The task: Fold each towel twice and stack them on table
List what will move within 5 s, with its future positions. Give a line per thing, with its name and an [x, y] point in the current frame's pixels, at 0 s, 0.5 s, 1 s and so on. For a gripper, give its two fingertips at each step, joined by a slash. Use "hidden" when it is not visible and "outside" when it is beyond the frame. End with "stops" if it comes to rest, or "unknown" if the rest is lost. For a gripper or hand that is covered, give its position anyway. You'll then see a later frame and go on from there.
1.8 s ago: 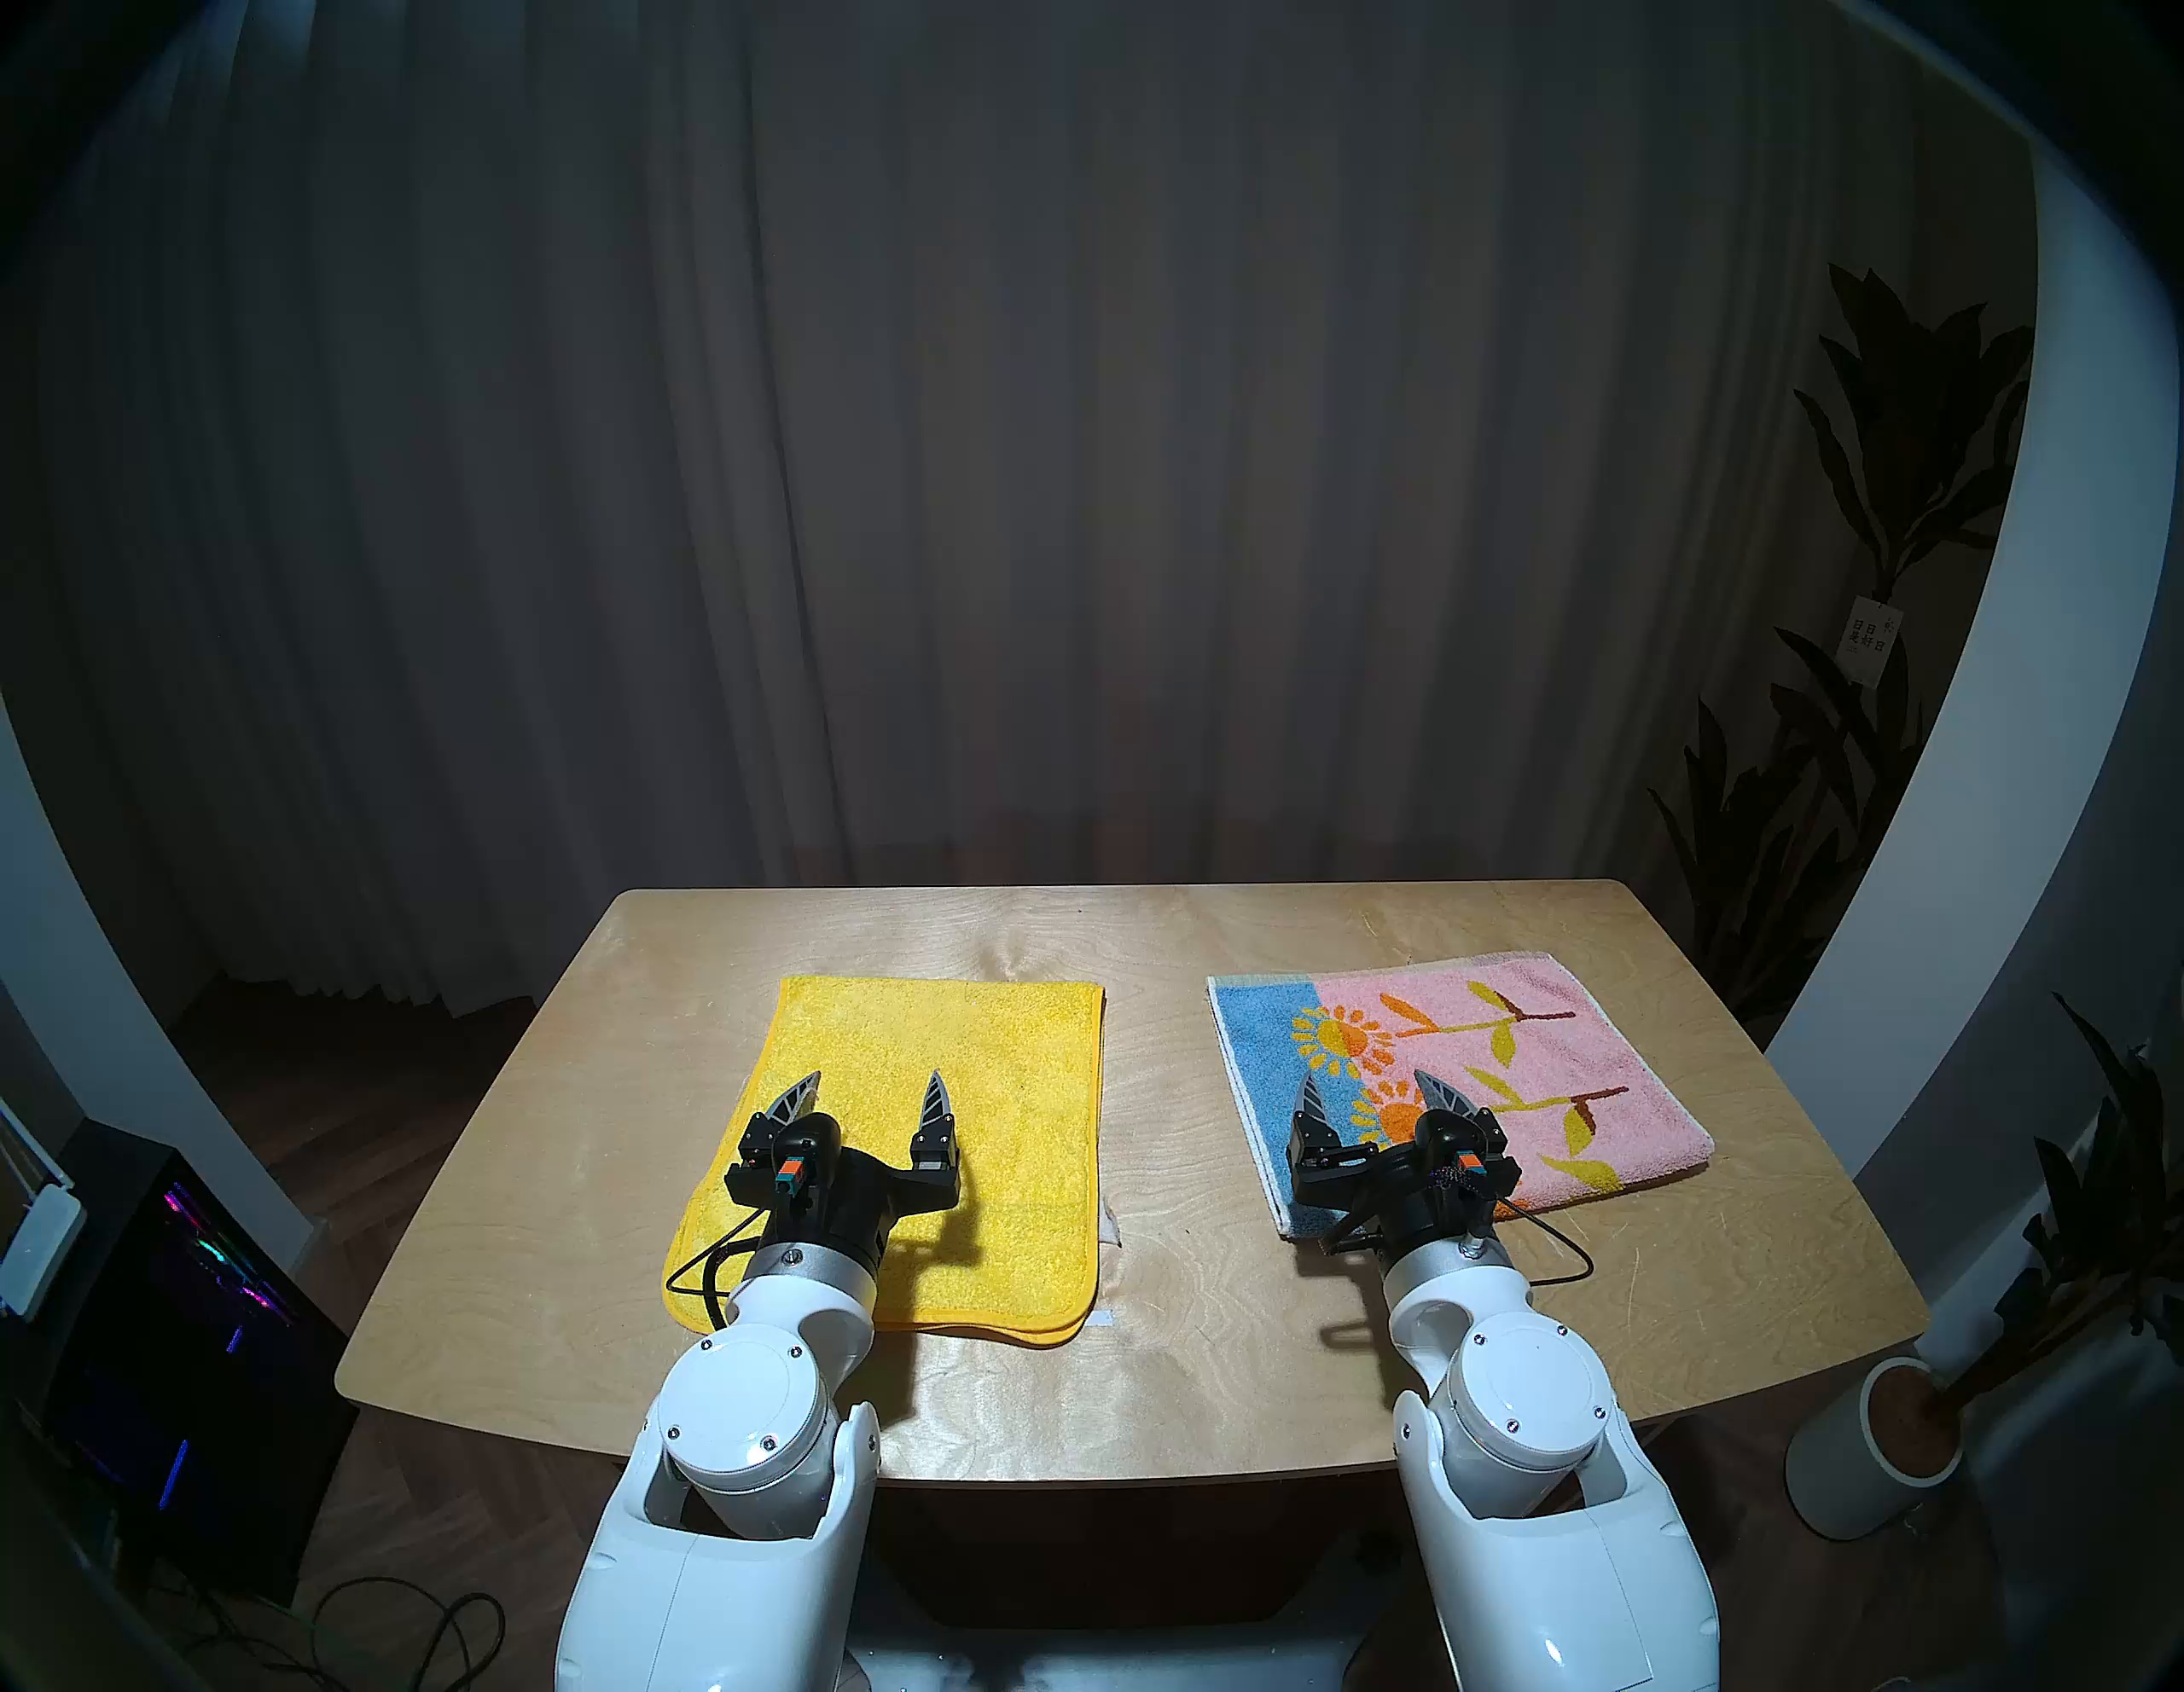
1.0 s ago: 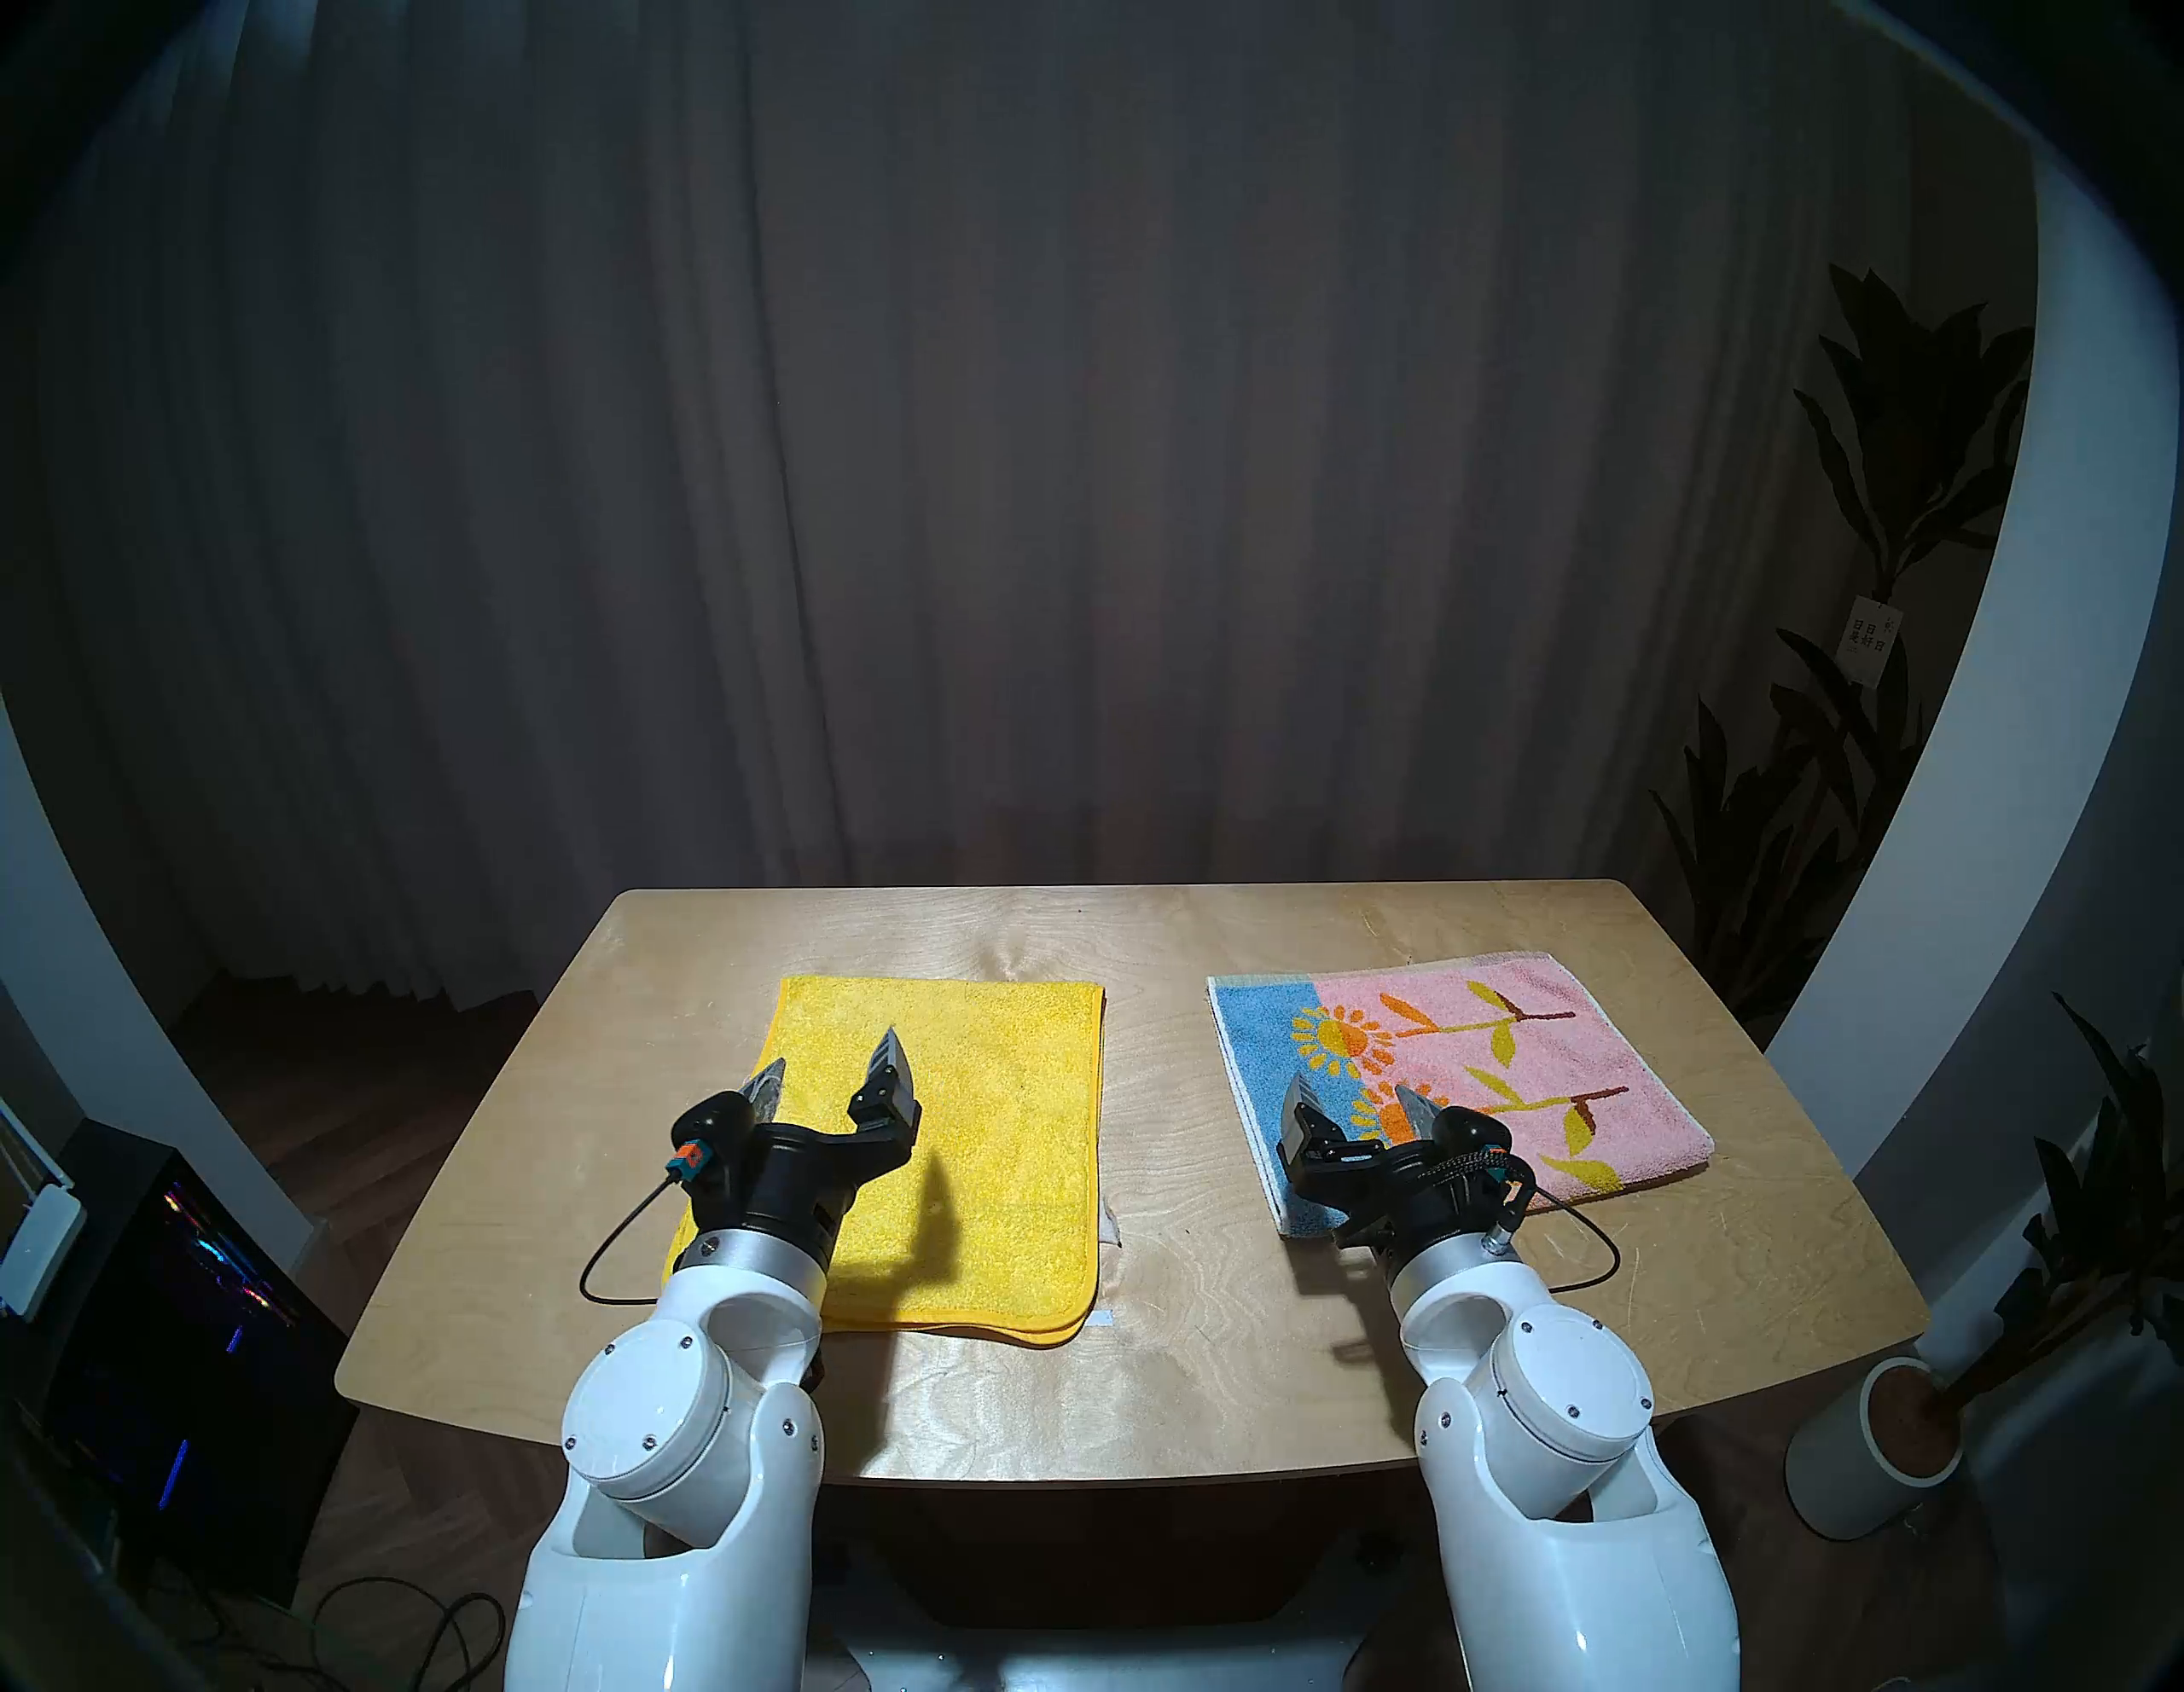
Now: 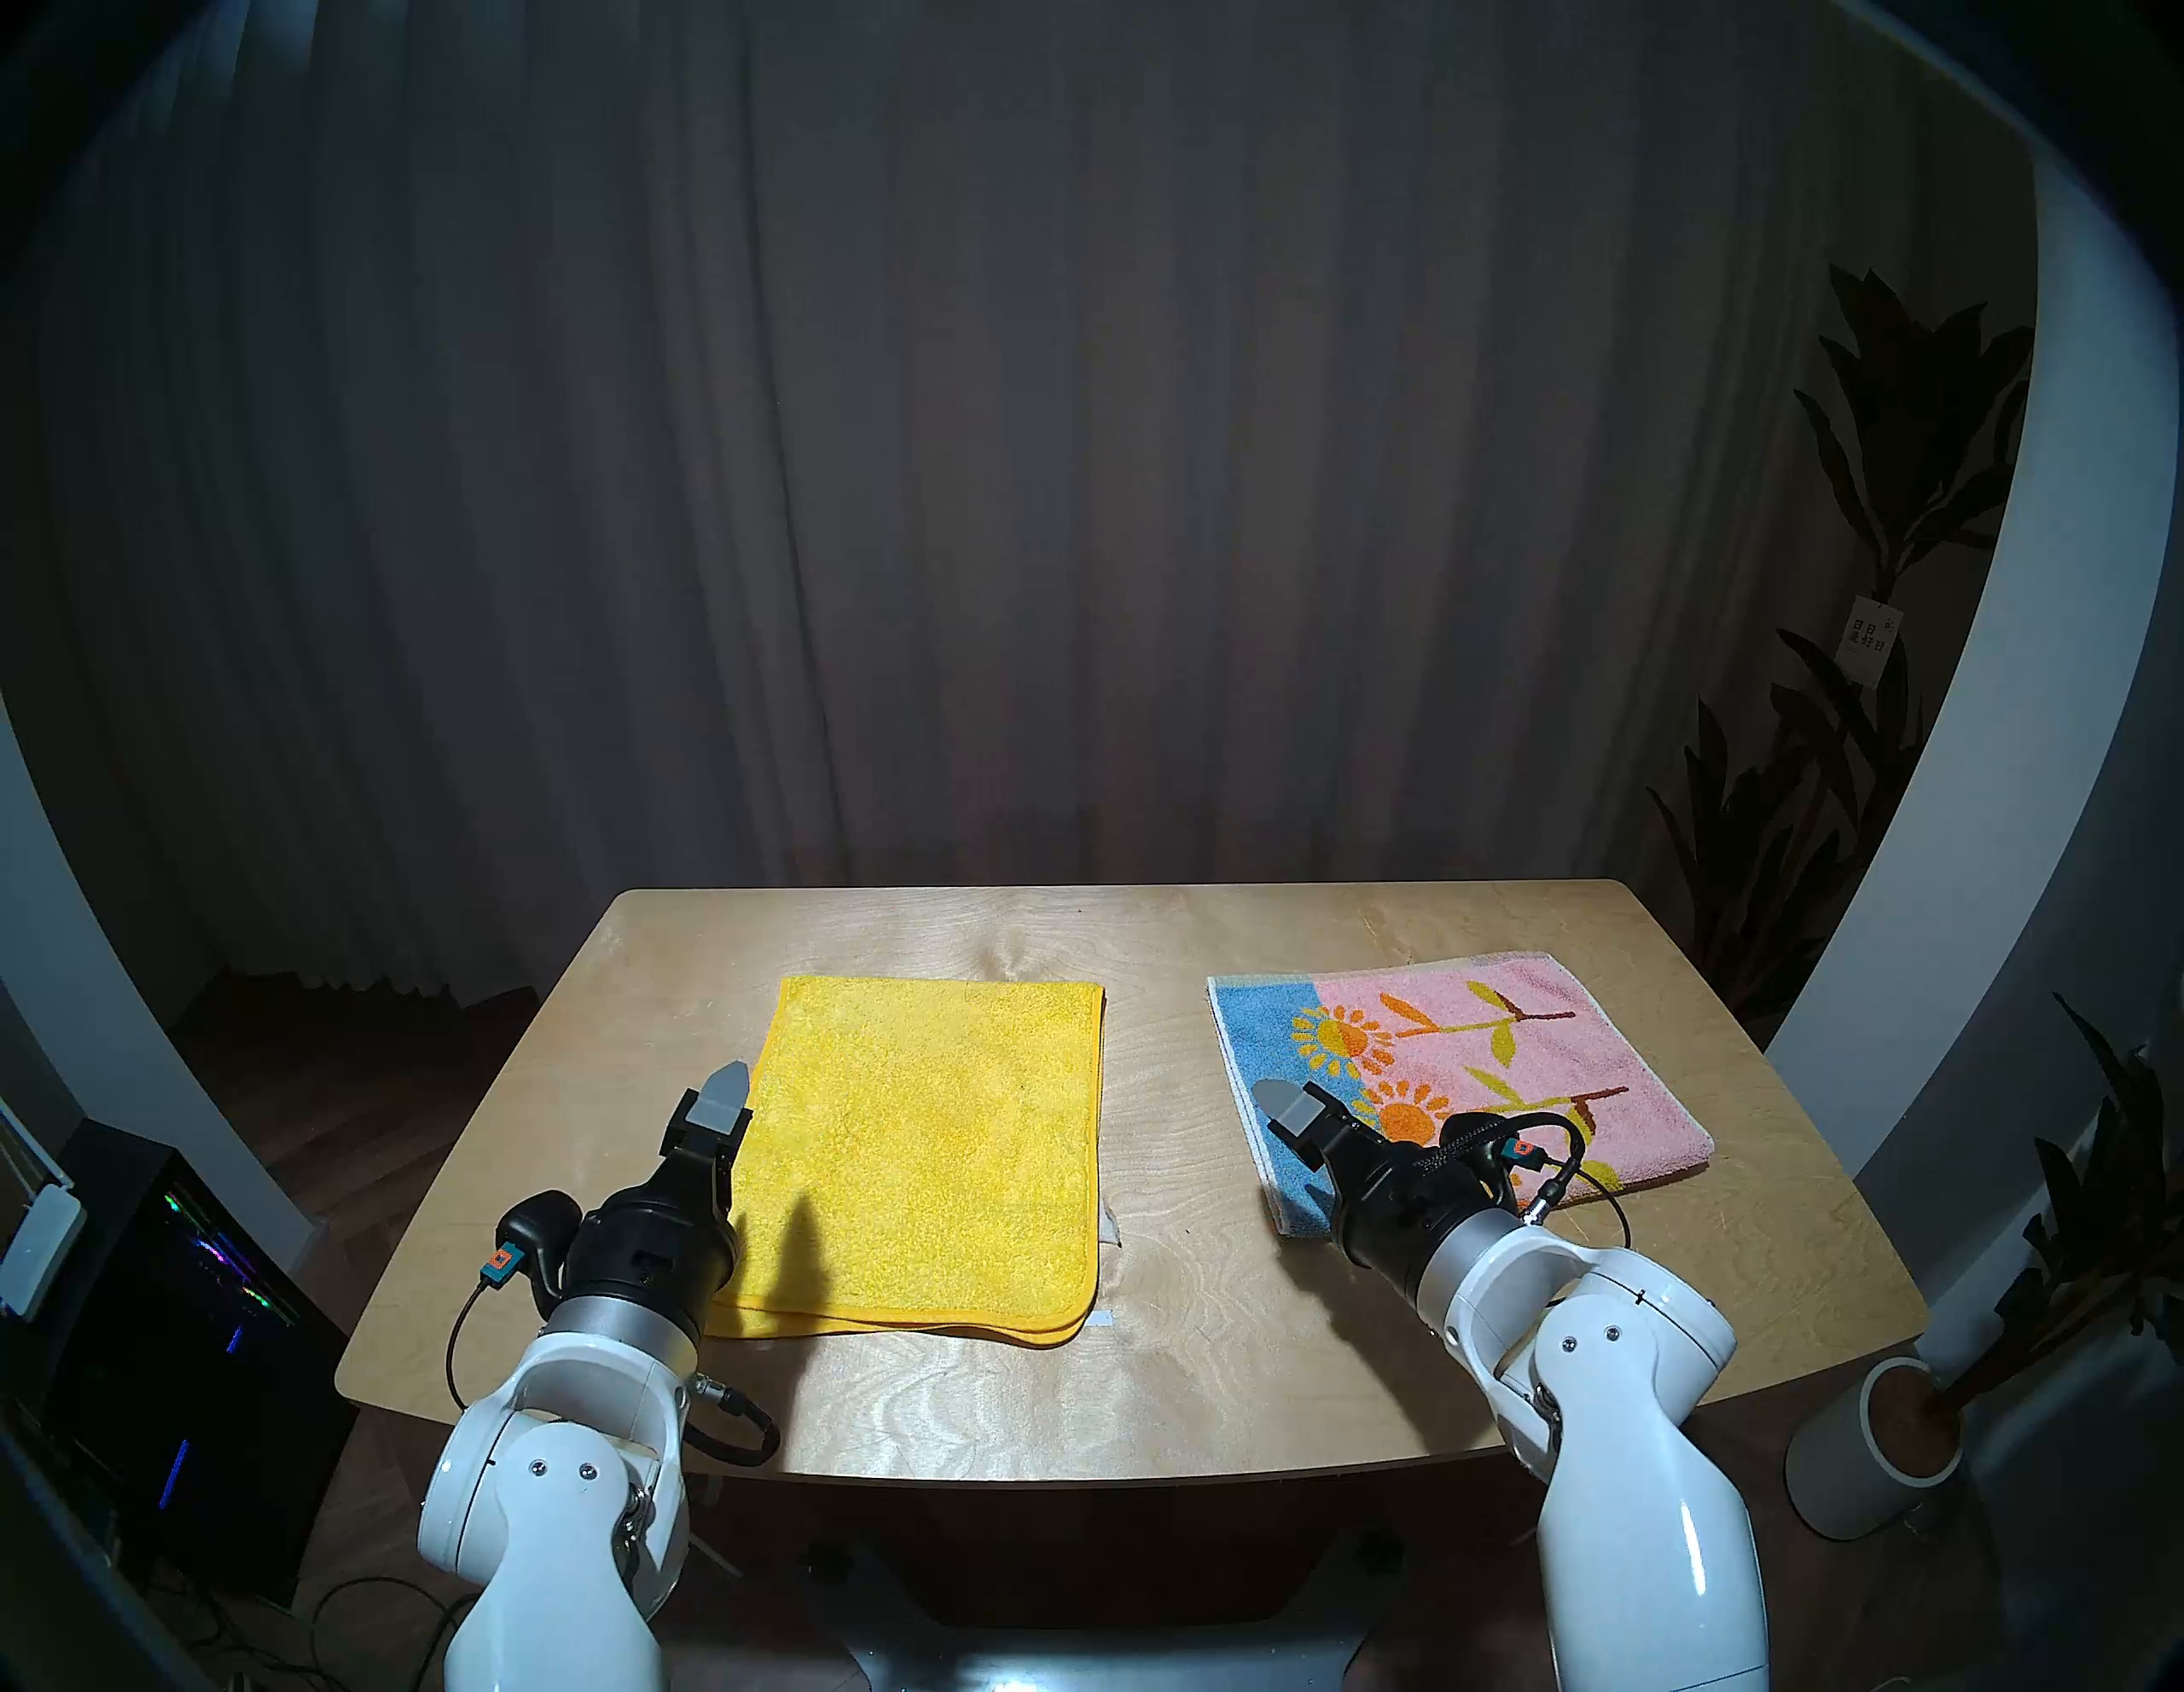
robot's left gripper: [714, 1148]/[745, 1069] [698, 1177]/[711, 1088] [683, 1210]/[689, 1118] [688, 1262]/[693, 1168] [689, 1335]/[703, 1236] [695, 1339]/[711, 1240] [716, 1310]/[732, 1218] [721, 1301]/[737, 1214] [725, 1293]/[740, 1213] [729, 1289]/[743, 1215] [734, 1251]/[735, 1248]
robot's right gripper: [1305, 1146]/[1256, 1087] [1223, 1194]/[1187, 1118] [1179, 1257]/[1154, 1166] [1169, 1287]/[1140, 1193] [1157, 1296]/[1123, 1204] [1155, 1292]/[1119, 1202] [1121, 1292]/[1081, 1204] [1089, 1281]/[1050, 1197] [1070, 1274]/[1032, 1198] [1062, 1272]/[1032, 1215] [1050, 1244]/[1048, 1241]

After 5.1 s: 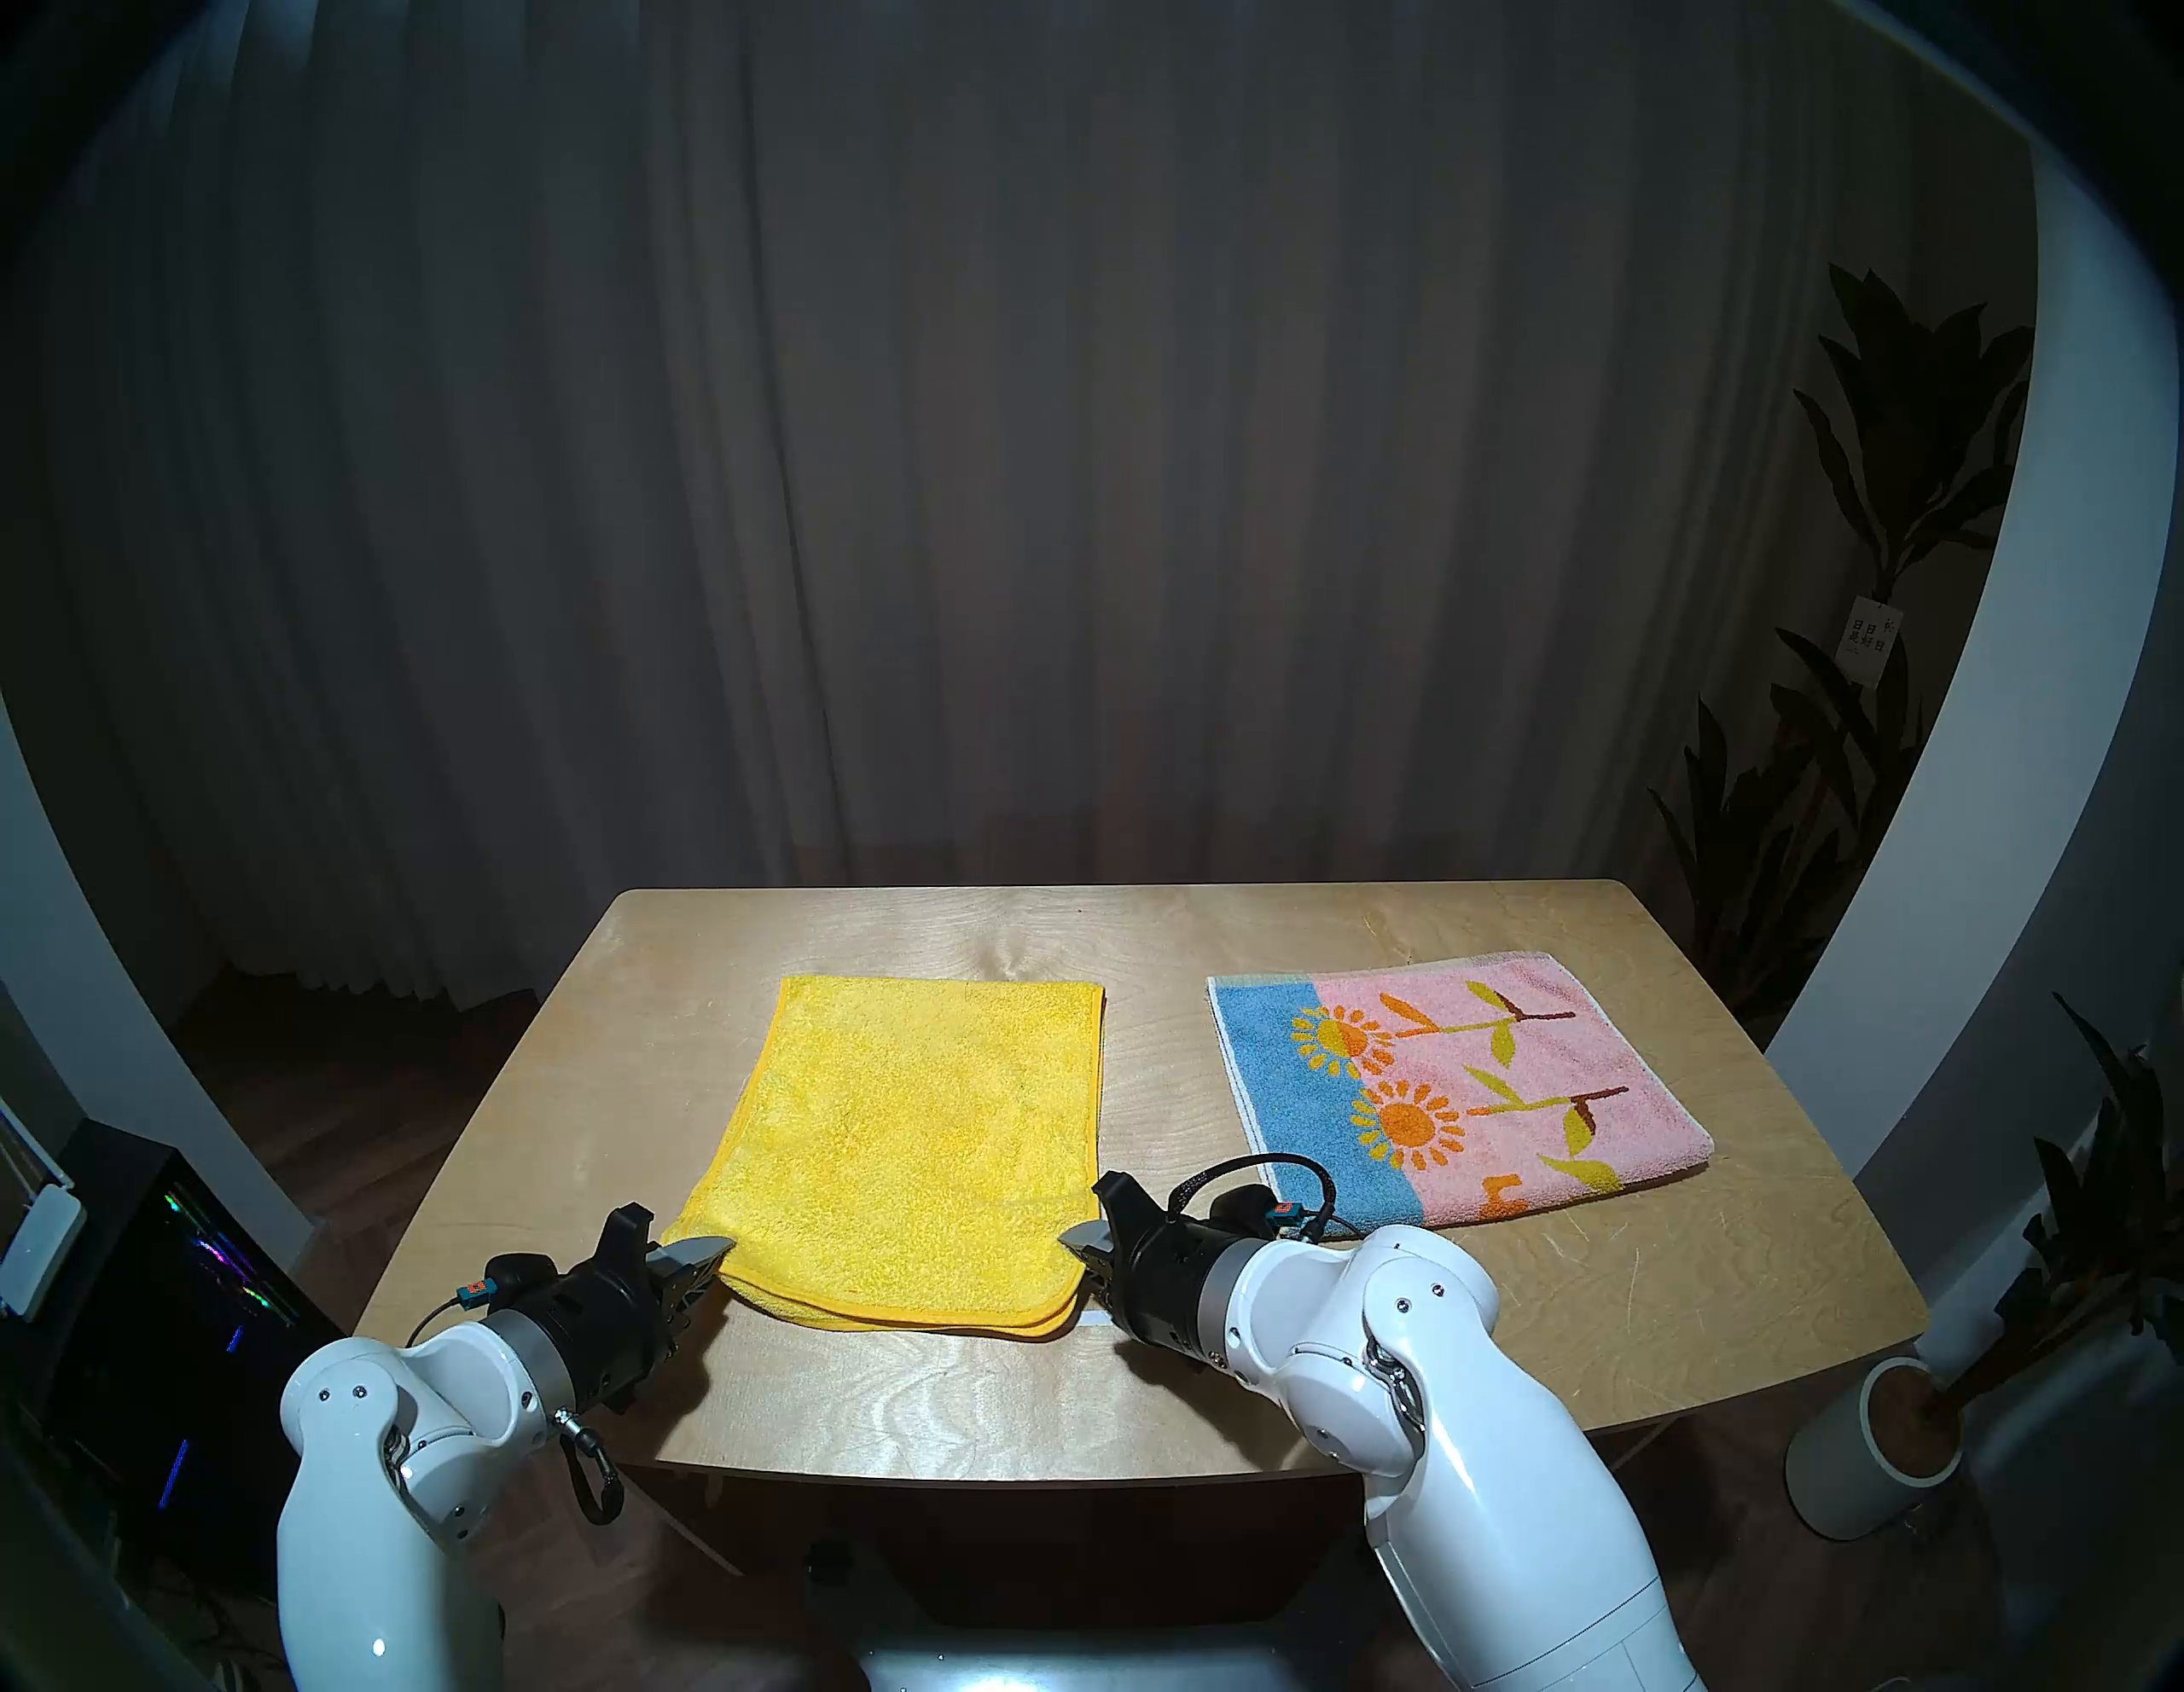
yellow towel: [915, 1156] [927, 1146] [935, 1129] [935, 1109] [935, 1089] [935, 1073] [938, 1064] [941, 1057] stops
robot's left gripper: [733, 1250]/[734, 1247] [741, 1246]/[742, 1243] [745, 1190]/[745, 1187] [756, 1110]/[757, 1107] [770, 1077]/[771, 1074] [772, 1046]/[773, 1044] [780, 1025]/[781, 1022] [791, 1010]/[792, 1007] [797, 1000]/[803, 990] [774, 1000]/[818, 928] [801, 1001]/[840, 939]
robot's right gripper: [1055, 1243]/[1054, 1241] [1106, 1224]/[1105, 1221] [1115, 1194]/[1114, 1191] [1115, 1133]/[1114, 1129] [1096, 1093]/[1095, 1090] [1091, 1037]/[1090, 1034] [1086, 1017]/[1085, 1014] [1081, 1004]/[1079, 1002] [1078, 989]/[1077, 986] [1081, 989]/[1047, 911] [1076, 989]/[1046, 911]

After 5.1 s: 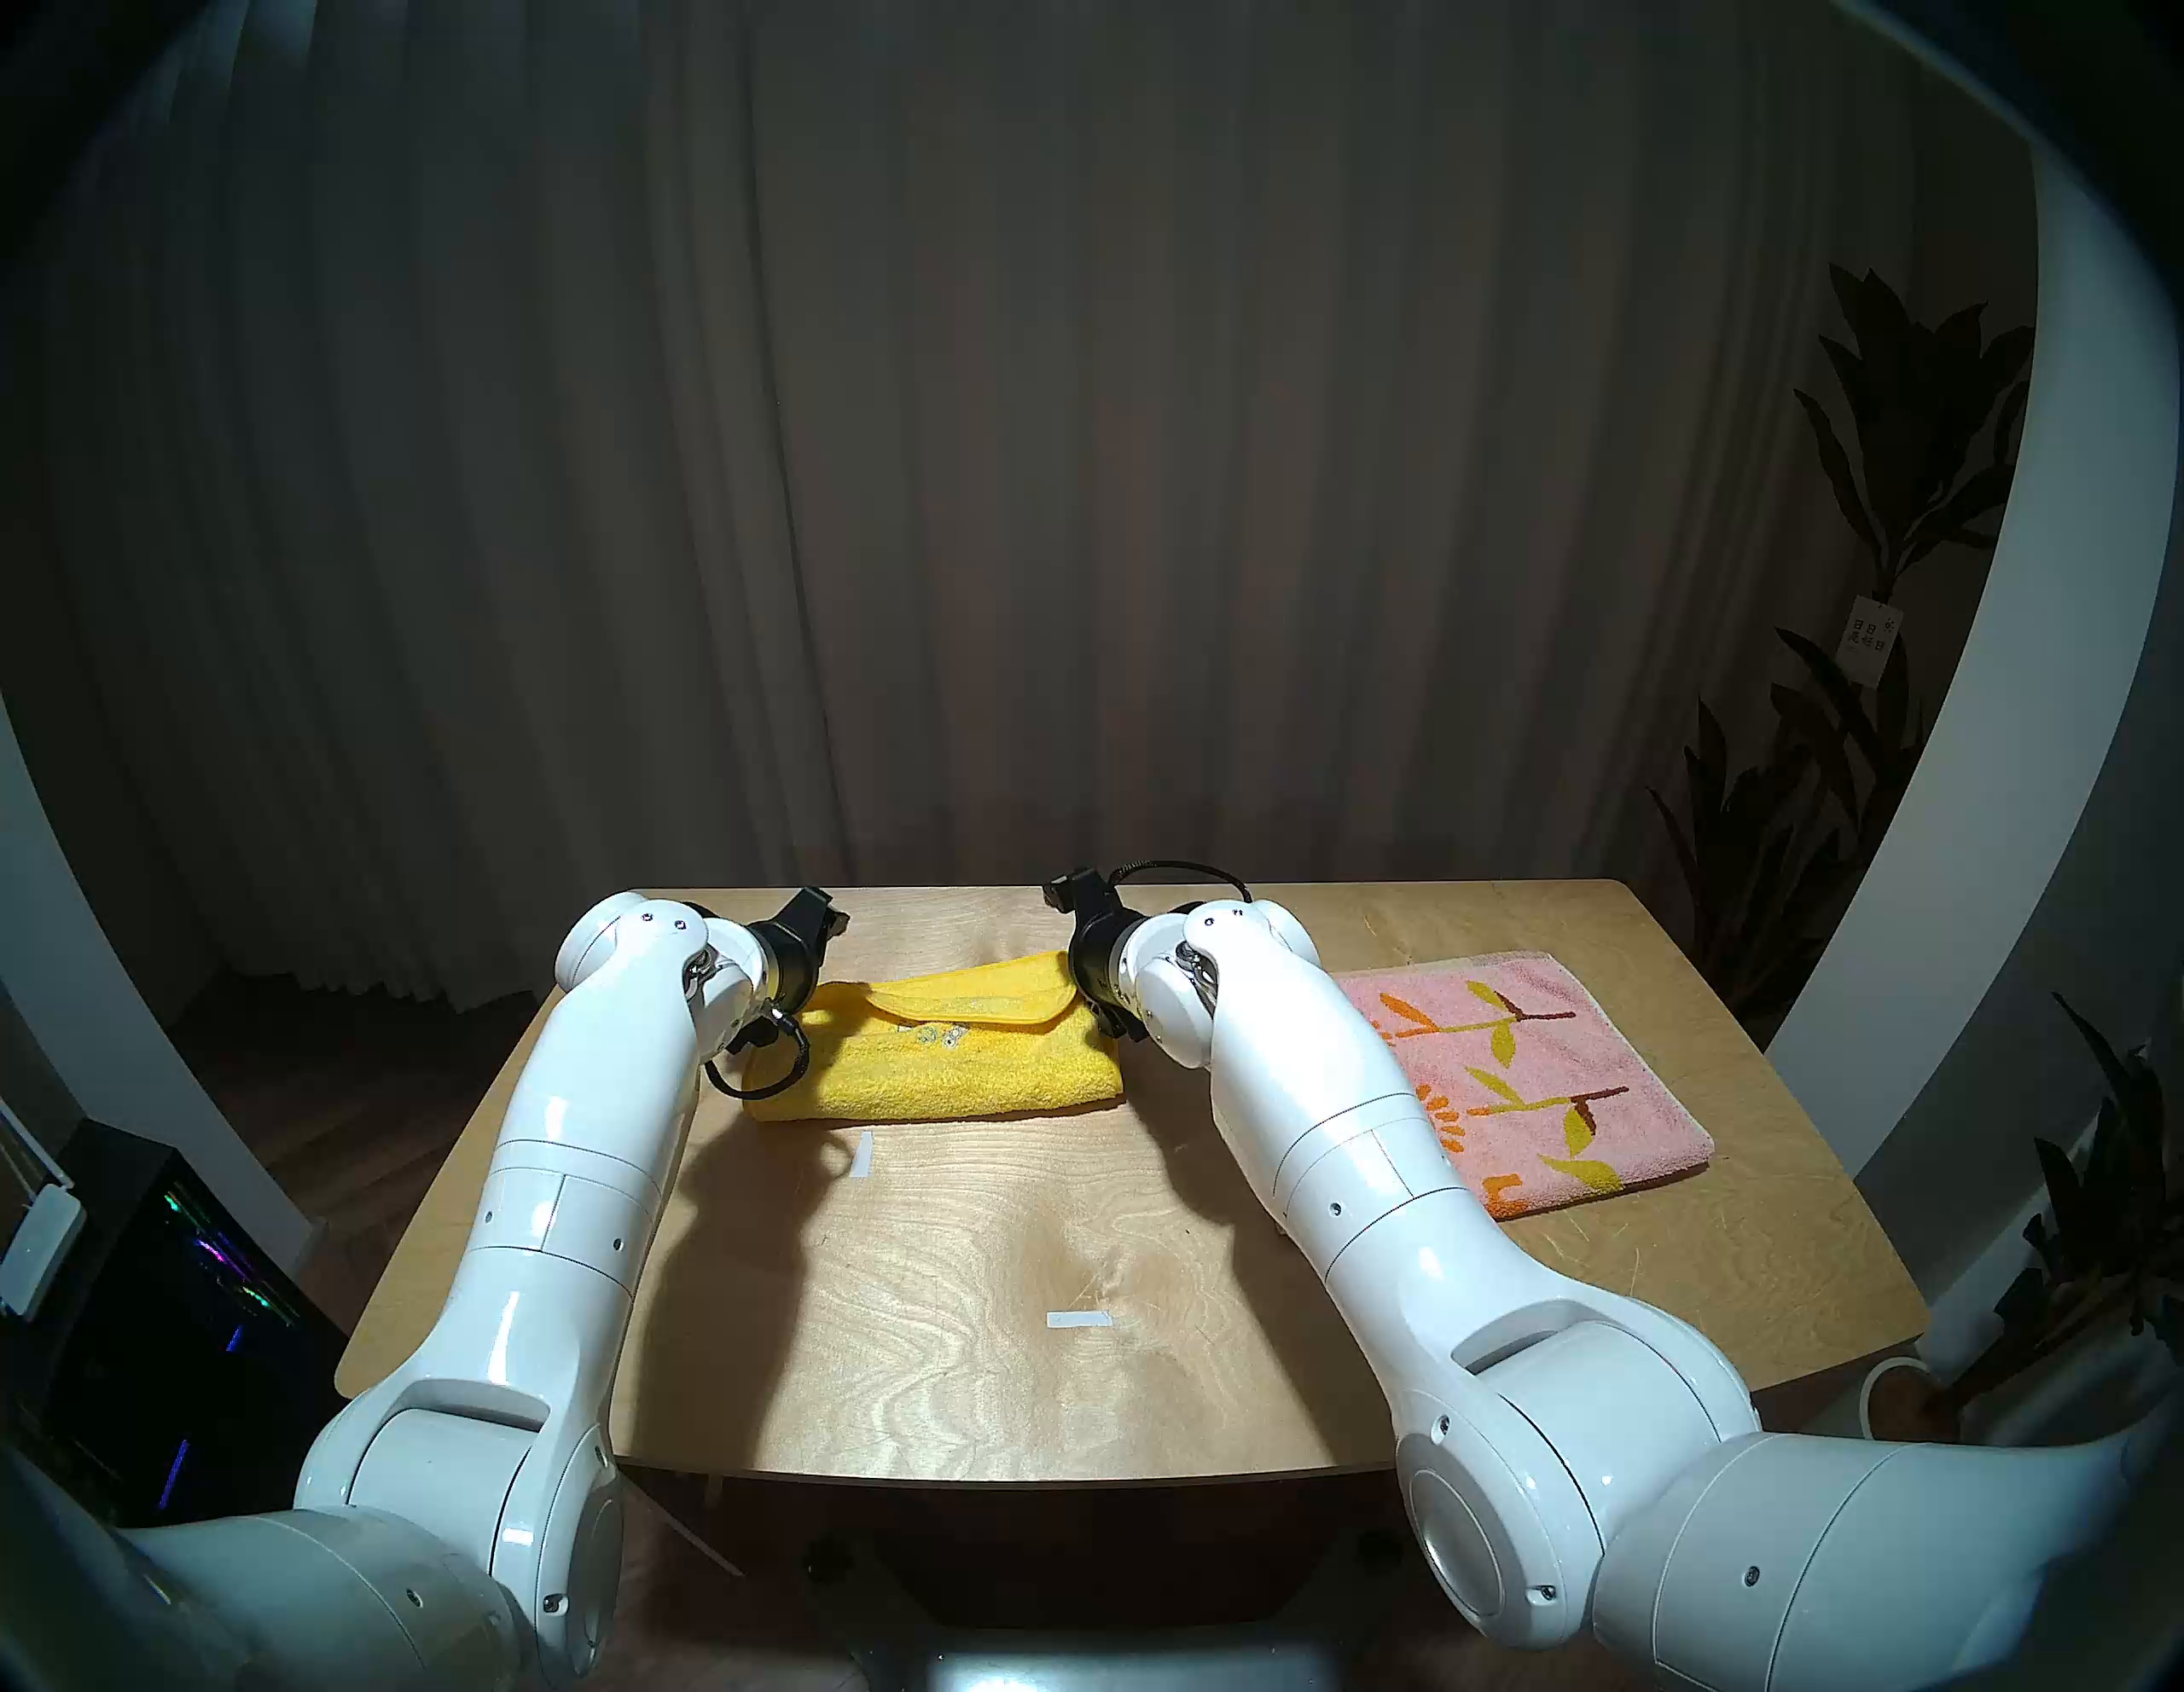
robot's left gripper: [802, 995]/[841, 933] [798, 977]/[834, 915] [809, 955]/[845, 885] [797, 953]/[834, 884] [776, 934]/[810, 863] [740, 911]/[768, 837] [737, 973]/[766, 899] [739, 1014]/[767, 939] [733, 1035]/[761, 959] [761, 1086]/[786, 1005] [766, 1124]/[790, 1038]
robot's right gripper: [1074, 980]/[1044, 902] [1070, 957]/[1042, 879] [1080, 919]/[1057, 841] [1086, 951]/[1055, 876] [1086, 917]/[1045, 844] [1074, 849]/[1028, 778] [1118, 885]/[1073, 817] [1146, 913]/[1105, 845] [1146, 910]/[1107, 843] [1179, 880]/[1147, 815] [1219, 872]/[1188, 815]

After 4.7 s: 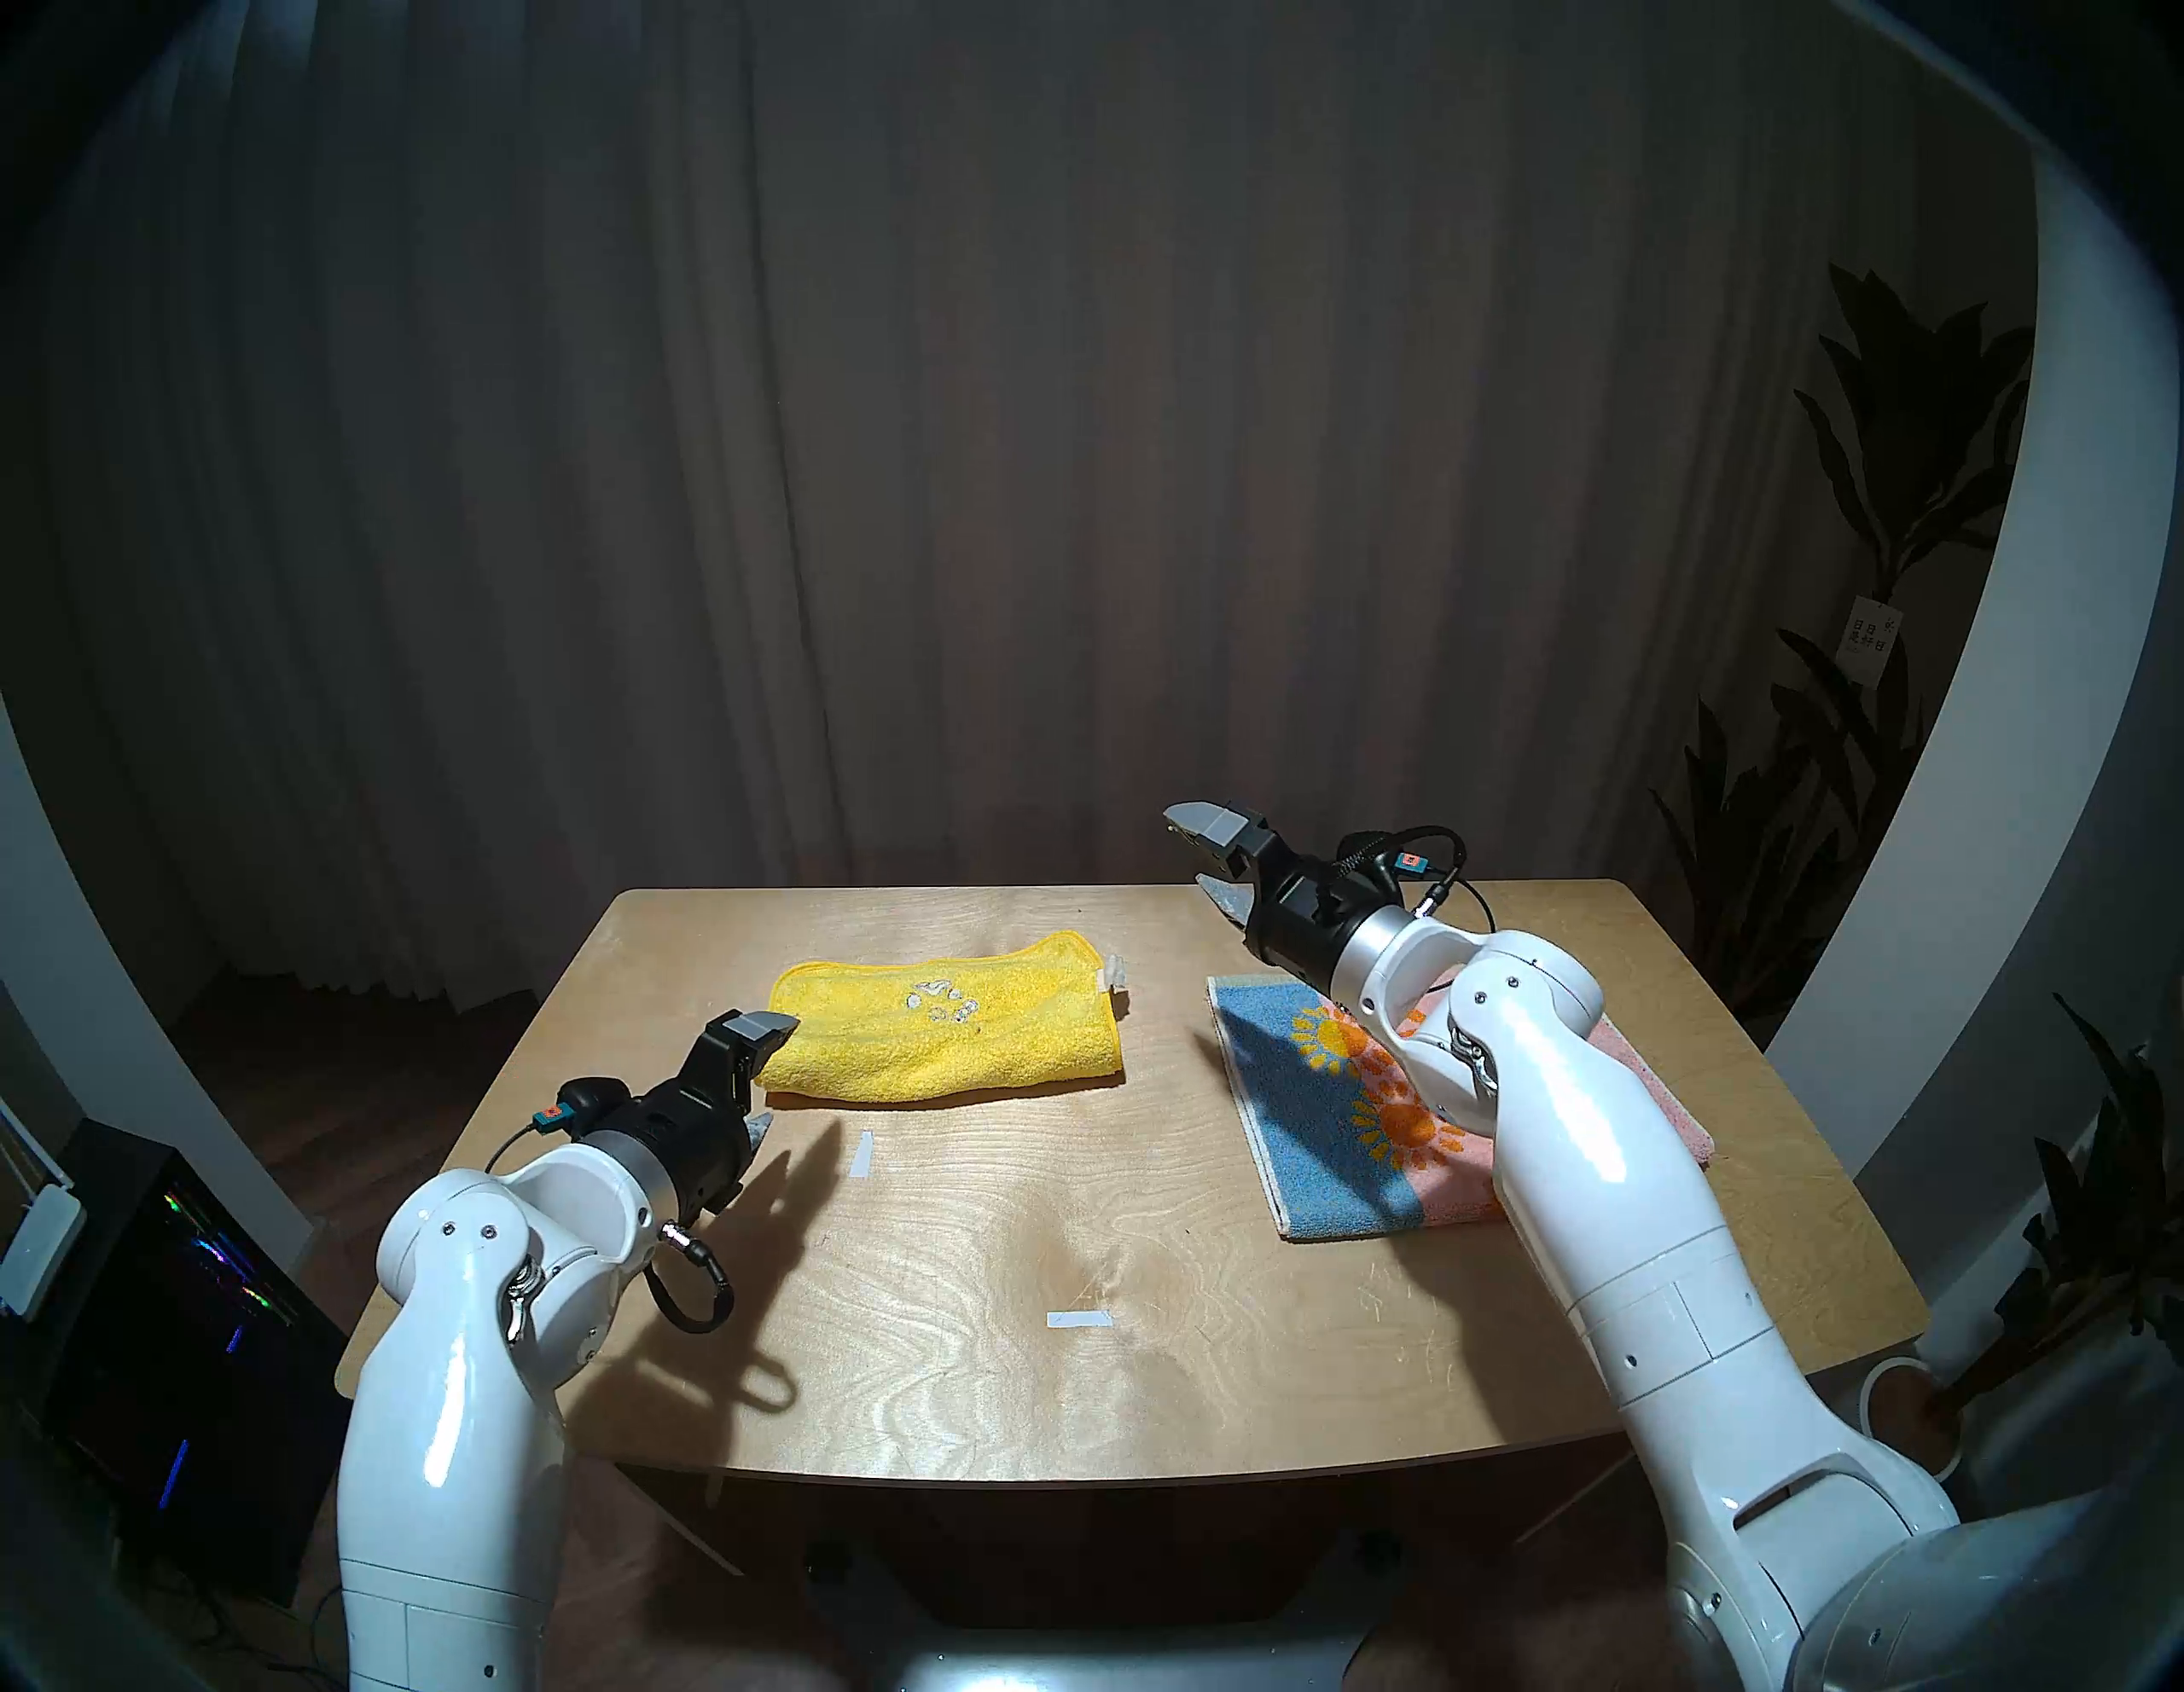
yellow towel: [942, 1023] [942, 1023] [942, 1023] [942, 1023] [920, 1032] [897, 1040] [892, 1045] [897, 1047] [915, 1038] [940, 1036] [962, 1044]
robot's left gripper: [774, 1110]/[797, 1026] [763, 1125]/[788, 1039] [772, 1106]/[801, 1022] [783, 1083]/[815, 1004] [799, 1060]/[802, 1054] [744, 1044]/[747, 1039] [710, 1055]/[713, 1049] [761, 1002]/[766, 998] [827, 977]/[832, 973] [907, 977]/[912, 974] [980, 1008]/[986, 1006]
robot's right gripper: [1195, 874]/[1166, 812] [1231, 872]/[1198, 816] [1260, 885]/[1225, 826] [1274, 885]/[1238, 824] [1286, 878]/[1250, 815] [1293, 883]/[1257, 820] [1275, 885]/[1238, 823] [1315, 883]/[1279, 820] [1349, 901]/[1317, 836] [1370, 906]/[1342, 841] [1394, 906]/[1369, 840]

